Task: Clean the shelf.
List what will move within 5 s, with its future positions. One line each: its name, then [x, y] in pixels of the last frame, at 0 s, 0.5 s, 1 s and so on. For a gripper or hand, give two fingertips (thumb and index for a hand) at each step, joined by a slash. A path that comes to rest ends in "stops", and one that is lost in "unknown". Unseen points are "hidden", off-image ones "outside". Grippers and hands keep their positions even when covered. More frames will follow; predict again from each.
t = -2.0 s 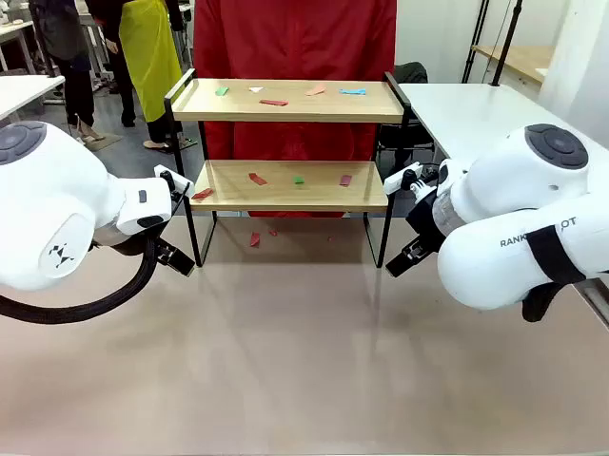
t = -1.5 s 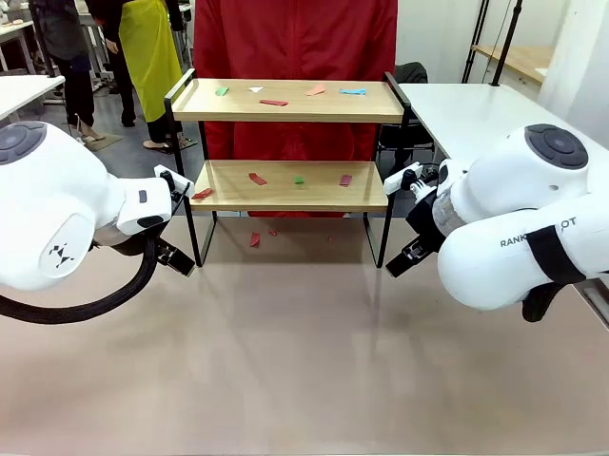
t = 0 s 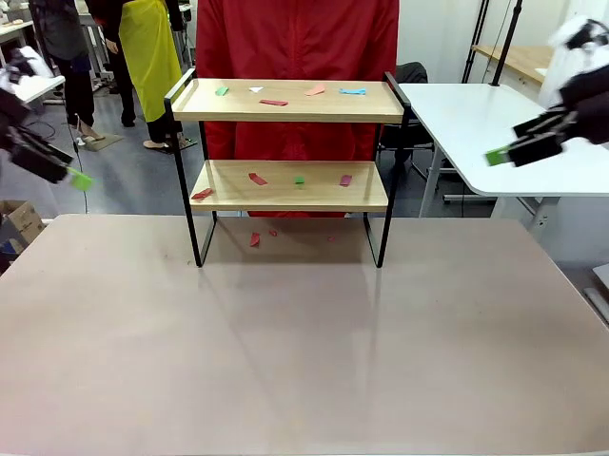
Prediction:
hand on the left: outside outside outside outside outside outside outside outside outside [128, 103]/[133, 126] [147, 116]/[139, 131]
robot's left gripper: [87, 187]/[73, 165] [72, 183]/[72, 161] [68, 186]/[68, 164] [56, 183]/[60, 163] [65, 185]/[71, 164] [73, 186]/[82, 165] stops
robot's right gripper: [520, 134]/[494, 157] [567, 152]/[550, 174] [566, 150]/[549, 171] [584, 157]/[573, 175] [560, 163]/[552, 177] [558, 156]/[552, 170] [559, 158]/[553, 172] [559, 161]/[554, 176] stops

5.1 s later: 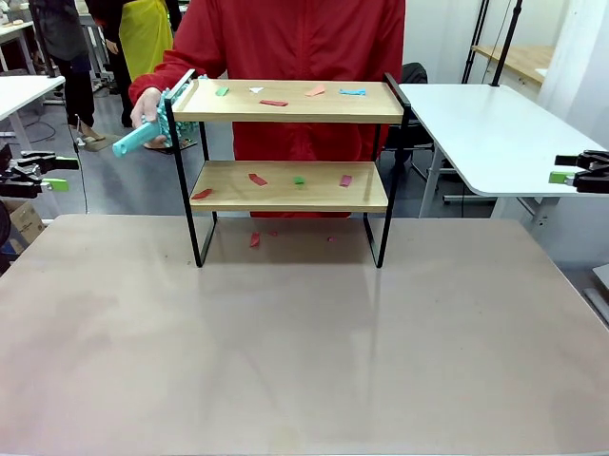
turquoise microfiber duster: [167, 114] [167, 105] [169, 103] [164, 102] stops
hand on the left: [152, 120]/[141, 132] [152, 110]/[142, 123] [153, 109]/[143, 123] [147, 111]/[136, 125] [144, 111]/[134, 125] stops
robot's left gripper: [70, 186]/[80, 165] [70, 186]/[80, 165] [70, 186]/[80, 165] [57, 147]/[62, 129] [68, 99]/[56, 86] [83, 81]/[50, 61] [91, 86]/[55, 66] [108, 100]/[72, 86] [128, 116]/[89, 112] [141, 139]/[103, 135] [141, 146]/[105, 142]

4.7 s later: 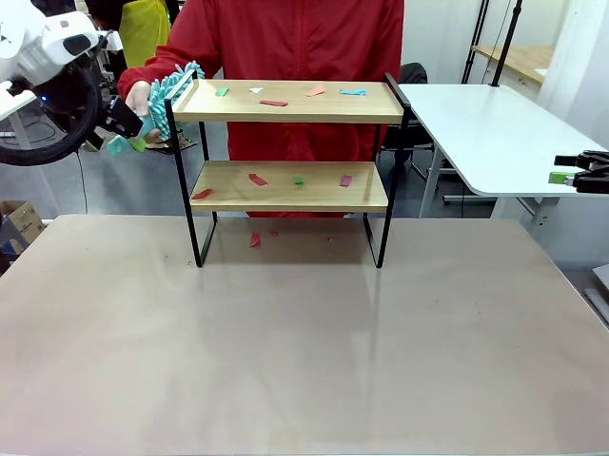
turquoise microfiber duster: [161, 104] [160, 104] [160, 104] [161, 104] [160, 105] [160, 105] [129, 105] [75, 118] [55, 181] [53, 251] [58, 265]
hand on the left: [143, 115]/[133, 128] [142, 114]/[133, 128] [141, 114]/[134, 129] [141, 122]/[139, 138] [161, 158]/[166, 170] [221, 168]/[213, 169] outside outside outside outside outside
robot's left gripper: [142, 148]/[104, 144] [133, 145]/[120, 143] [133, 145]/[124, 144] [129, 142]/[124, 141] [130, 143]/[124, 142] [130, 143]/[125, 142] [99, 138]/[94, 137] outside outside outside outside

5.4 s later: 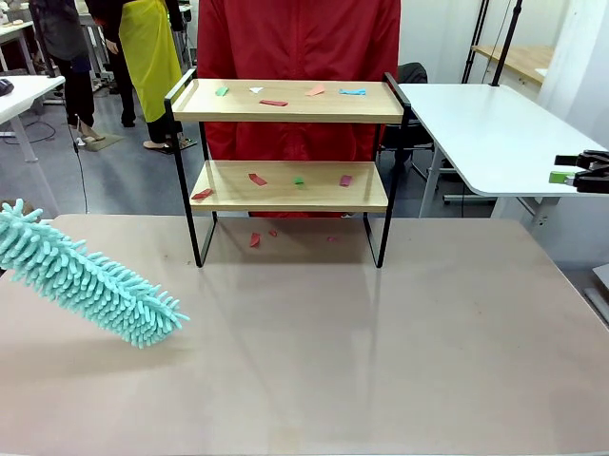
turquoise microfiber duster: [60, 267] [60, 267] [60, 267] [60, 267] [74, 266] [118, 271] [198, 273] [233, 264] [256, 258] [276, 267] [297, 263]
robot's left gripper: outside outside outside outside outside outside [81, 263]/[83, 258] [160, 274]/[157, 270] [177, 274]/[173, 271] [204, 290]/[200, 286] [259, 291]/[253, 289]

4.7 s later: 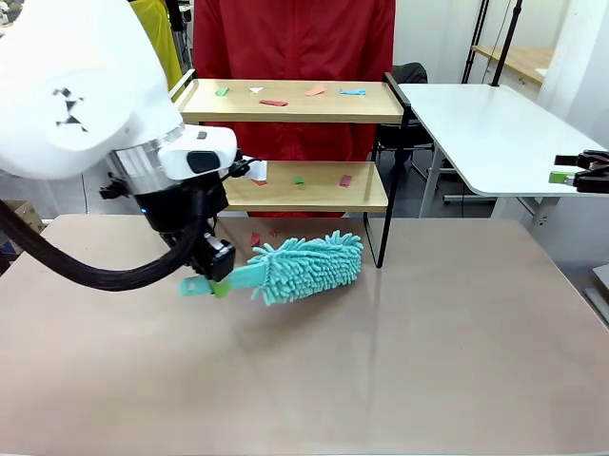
turquoise microfiber duster: [284, 271] [305, 258] [327, 246] [334, 235] [342, 232] [346, 238] [346, 243] [344, 246] [334, 249] [307, 250] [280, 253]
robot's left gripper: [224, 293]/[219, 290] [280, 296]/[273, 293] [307, 283]/[300, 281] [322, 276]/[315, 276] [345, 273]/[339, 273] [354, 288]/[348, 288] [357, 296]/[351, 295] [354, 298]/[348, 298] [337, 301]/[330, 301] [312, 304]/[305, 304] [276, 305]/[270, 305]

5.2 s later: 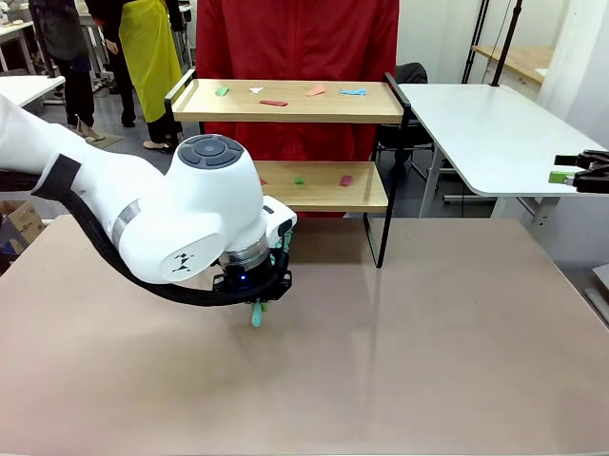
turquoise microfiber duster: [269, 256] [231, 256] [210, 255] [209, 254] [208, 252] [211, 246] [237, 241] [263, 238] [270, 243] [246, 268] [191, 303]
robot's left gripper: [264, 308]/[258, 308] [225, 310]/[218, 310] [193, 306]/[185, 306] [197, 305]/[190, 305] [204, 296]/[196, 296] [202, 282]/[195, 281] [210, 271]/[204, 268] [215, 268]/[211, 264] [207, 264]/[205, 260] [162, 286]/[162, 282] [94, 309]/[96, 304]

